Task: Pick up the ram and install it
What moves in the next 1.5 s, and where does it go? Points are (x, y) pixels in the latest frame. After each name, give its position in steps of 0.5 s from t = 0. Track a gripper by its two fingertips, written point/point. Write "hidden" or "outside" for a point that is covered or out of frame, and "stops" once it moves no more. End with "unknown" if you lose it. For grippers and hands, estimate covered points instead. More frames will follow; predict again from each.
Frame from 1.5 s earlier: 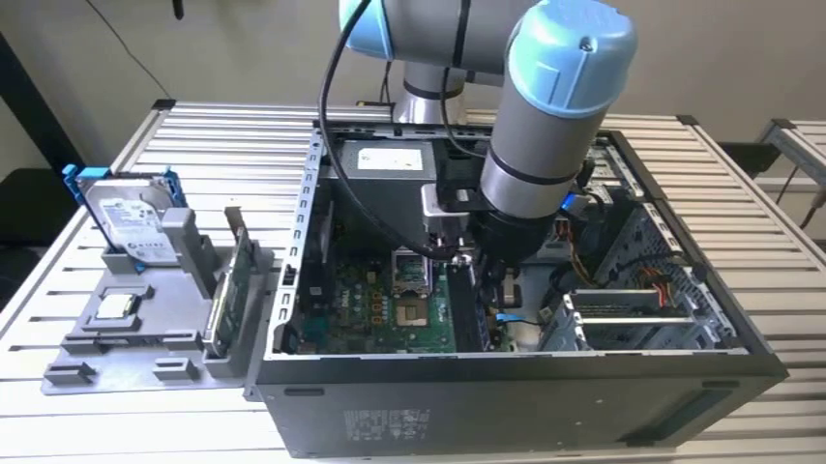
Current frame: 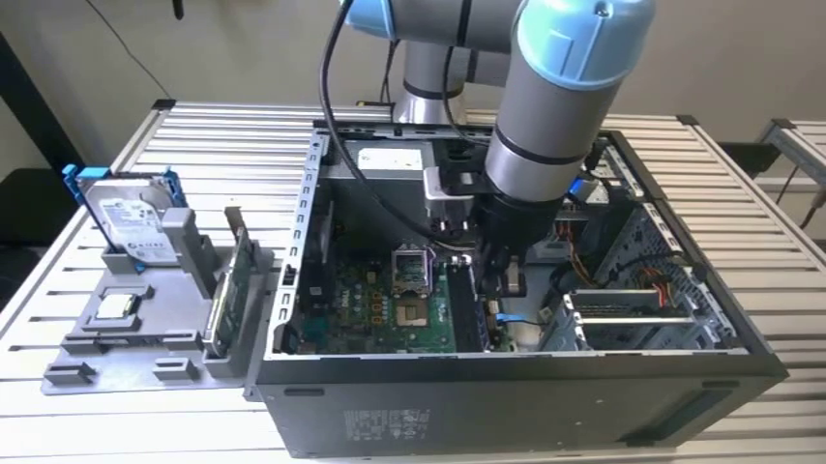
gripper: (484, 289)/(484, 290) (486, 281)/(486, 281) (487, 275)/(487, 275) (488, 272)/(488, 273)

